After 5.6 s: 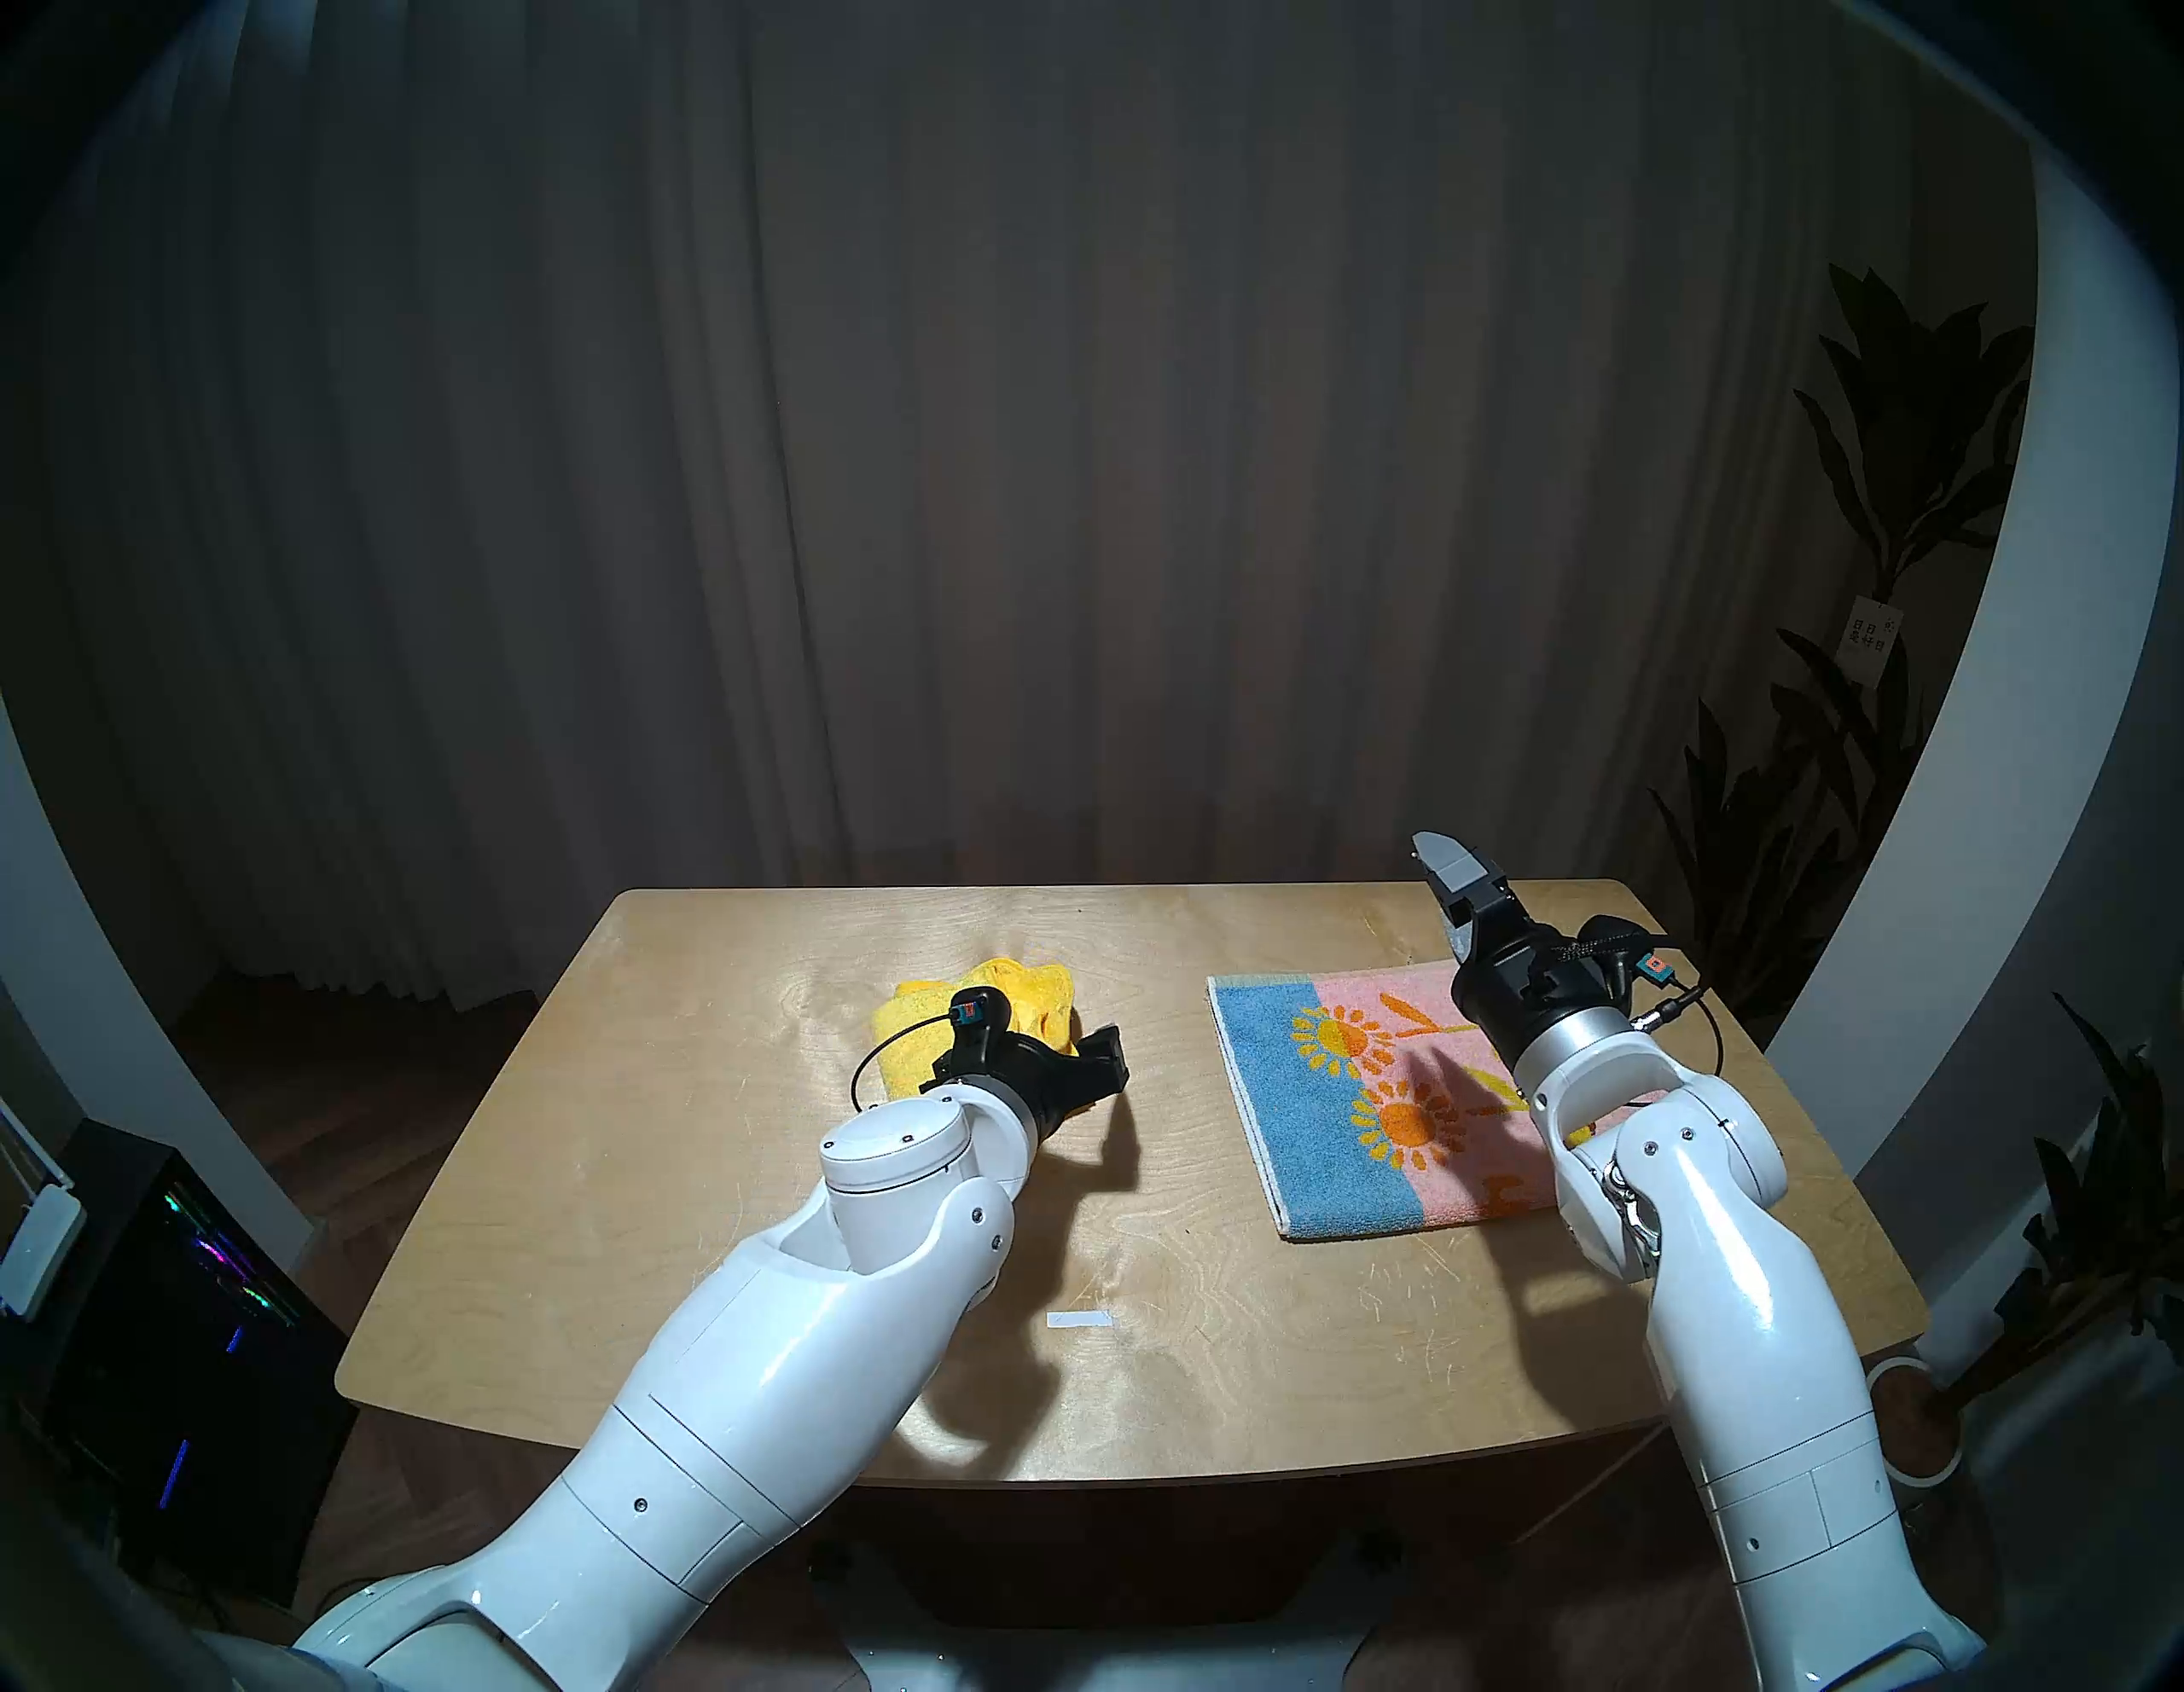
robot's left gripper: [1019, 1044]/[1108, 1033] [1067, 1028]/[1158, 1015] [1064, 998]/[1134, 951] [1080, 993]/[1126, 921] [1205, 1094]/[1257, 1011] [1318, 1200]/[1377, 1111] [1346, 1214]/[1392, 1115] [1328, 1209]/[1368, 1114] [1365, 1238]/[1411, 1140] [1352, 1246]/[1392, 1149] [1342, 1260]/[1384, 1164]
robot's right gripper: [1437, 903]/[1417, 836] [1477, 878]/[1456, 812] [1490, 875]/[1466, 810] [1522, 968]/[1490, 896] [1606, 1073]/[1564, 995] [1645, 1123]/[1618, 1043] [1655, 1153]/[1635, 1078] [1665, 1159]/[1649, 1088] stops

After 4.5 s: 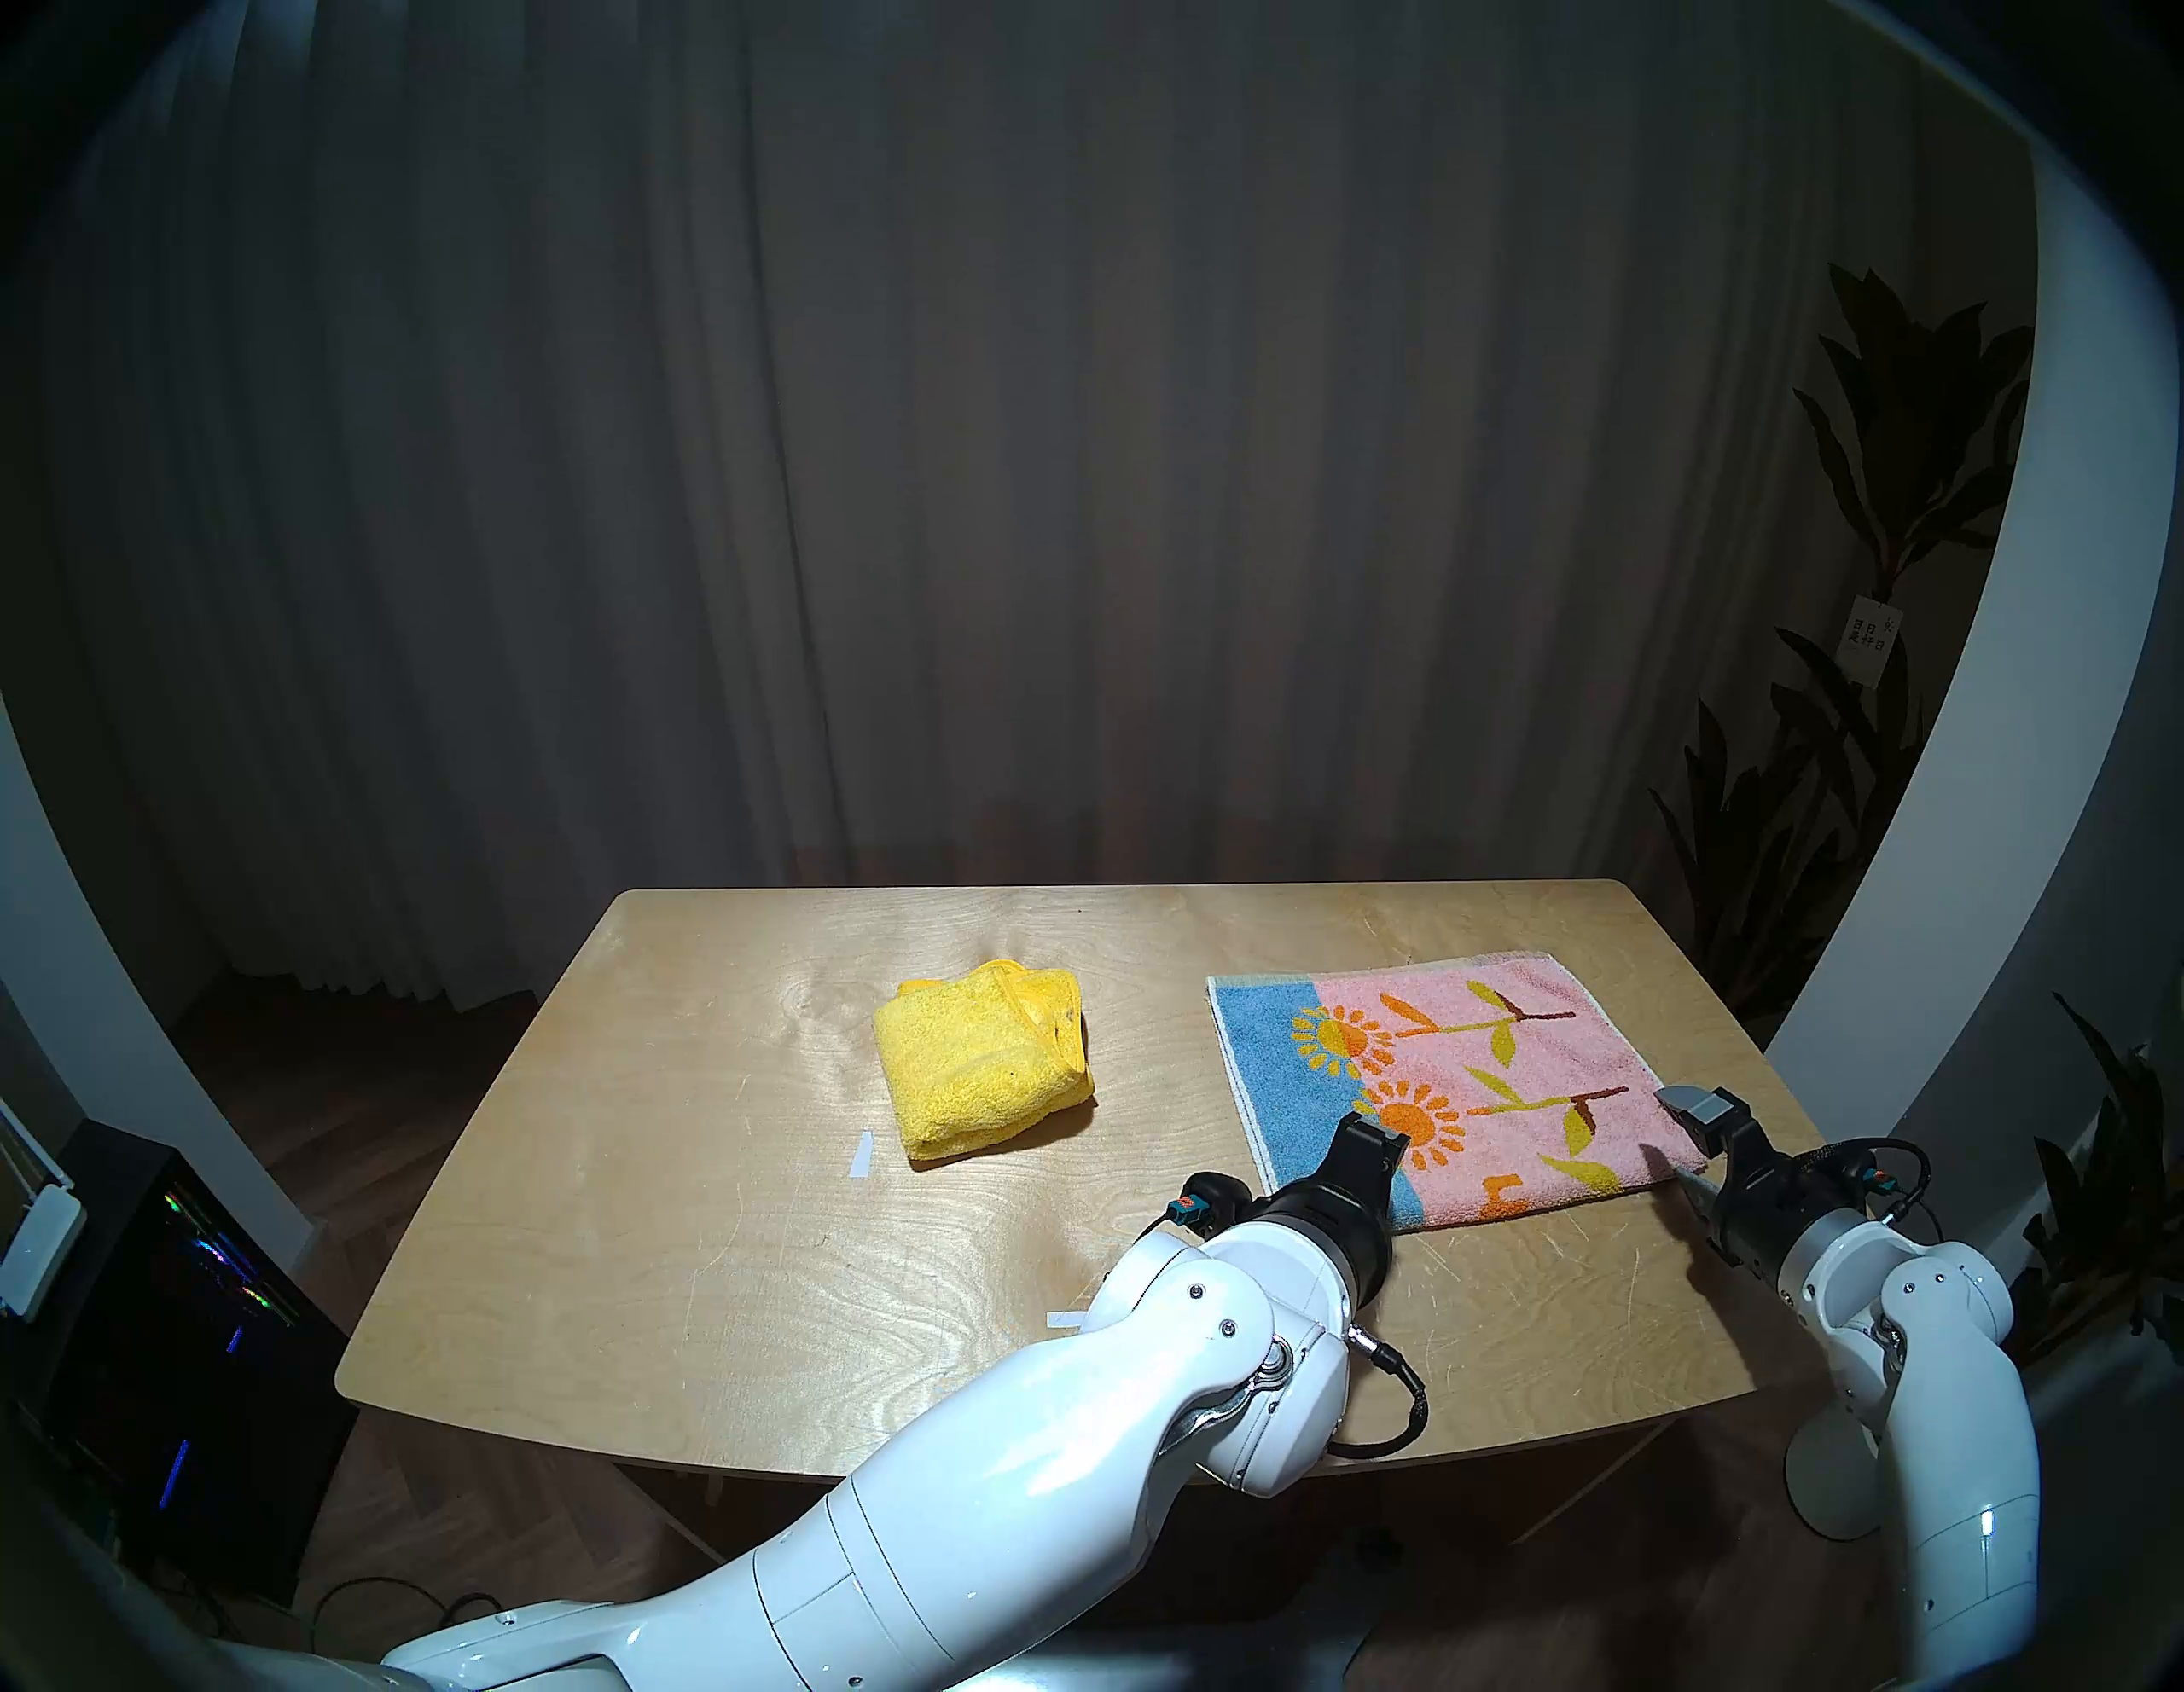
robot's left gripper: [1352, 1246]/[1392, 1149] [1342, 1260]/[1384, 1164] [1346, 1256]/[1389, 1161] [1326, 1233]/[1369, 1141] [1311, 1224]/[1354, 1133] [1305, 1219]/[1349, 1131] [1317, 1220]/[1356, 1147] [1322, 1225]/[1363, 1155] [1332, 1200]/[1342, 1183] [1305, 1178]/[1307, 1176] [1247, 1188]/[1248, 1186]
robot's right gripper: [1674, 1166]/[1655, 1093] [1669, 1166]/[1650, 1092] [1707, 1202]/[1691, 1128] [1698, 1179]/[1682, 1115] [1671, 1171]/[1648, 1104] [1665, 1173]/[1635, 1102] [1665, 1174]/[1636, 1102] [1668, 1176]/[1639, 1103] [1664, 1186]/[1646, 1143] [1640, 1160]/[1639, 1157] [1597, 1163]/[1596, 1161]

